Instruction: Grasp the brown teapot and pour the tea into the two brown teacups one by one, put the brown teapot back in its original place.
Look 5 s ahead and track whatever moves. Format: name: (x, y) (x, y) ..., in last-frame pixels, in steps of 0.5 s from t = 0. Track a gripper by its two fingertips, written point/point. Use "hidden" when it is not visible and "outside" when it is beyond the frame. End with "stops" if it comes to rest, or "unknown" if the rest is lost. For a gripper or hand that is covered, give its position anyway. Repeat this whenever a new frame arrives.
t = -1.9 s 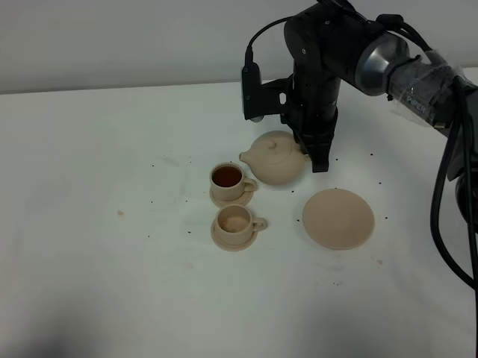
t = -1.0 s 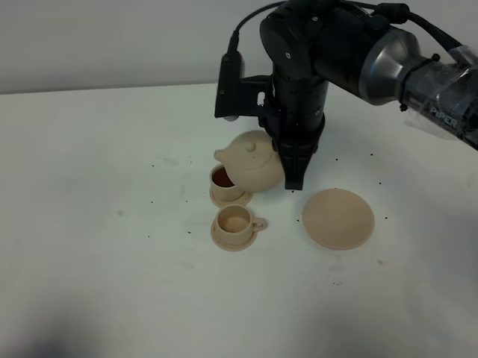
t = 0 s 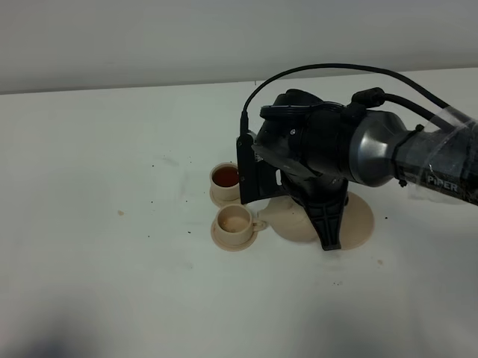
brown teapot: (295, 214) (285, 200) (280, 196) (278, 194) (272, 193) hidden hidden hidden hidden hidden hidden
black robot gripper: (327, 217)/(325, 208) (316, 197)/(313, 188) (309, 189)/(306, 181) (307, 186)/(304, 178) (301, 183)/(298, 175) (293, 182)/(290, 174) (285, 183)/(282, 174) (280, 182)/(277, 174) (279, 180)/(276, 172) (277, 179)/(275, 170) (275, 177)/(272, 169)

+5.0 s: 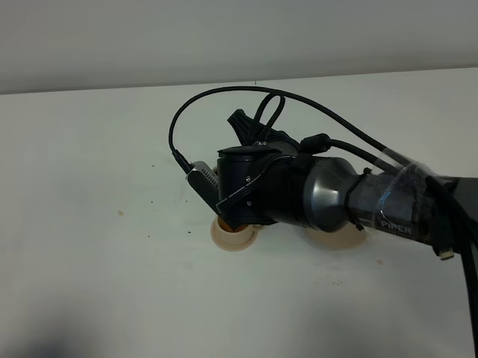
black robot gripper: (275, 177)/(272, 169) (270, 175)/(267, 166) (268, 173)/(265, 165) (266, 172)/(263, 164) (265, 171)/(262, 163) (263, 171)/(260, 162) (261, 170)/(258, 162) stops

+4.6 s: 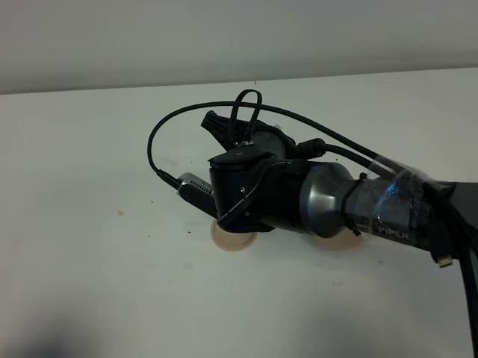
black robot gripper: (259, 169)/(256, 161) (258, 169)/(255, 161) (258, 169)/(255, 161) (257, 169)/(254, 160) (256, 169)/(253, 160) (256, 169)/(253, 160) (256, 169)/(253, 160) (260, 171)/(257, 163) (264, 174)/(261, 166) (279, 172)/(276, 164) (302, 174)/(299, 166)

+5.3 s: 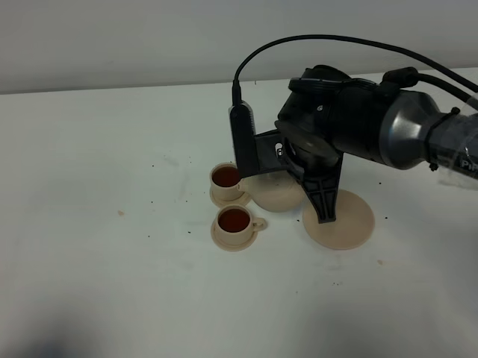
brown teapot: (278, 183) (278, 187) (279, 190) (279, 193) (301, 185) (324, 176) (332, 183) (332, 193) (333, 200) (335, 204) (336, 205)
black robot gripper: (311, 183)/(309, 174) (312, 189)/(311, 180) (313, 195)/(313, 186) (314, 201)/(314, 192) (330, 198)/(333, 191) (346, 195)/(353, 189) (352, 204)/(360, 199) (352, 215)/(360, 209) (353, 222)/(360, 217) (354, 225)/(362, 220) (355, 227)/(363, 222)

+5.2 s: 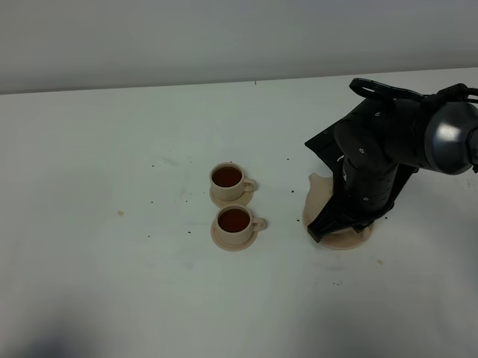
black robot gripper: (356, 227)/(363, 222) (357, 232)/(364, 227) (353, 235)/(370, 224) (359, 228)/(387, 211) (371, 215)/(400, 198) outside outside outside outside outside outside

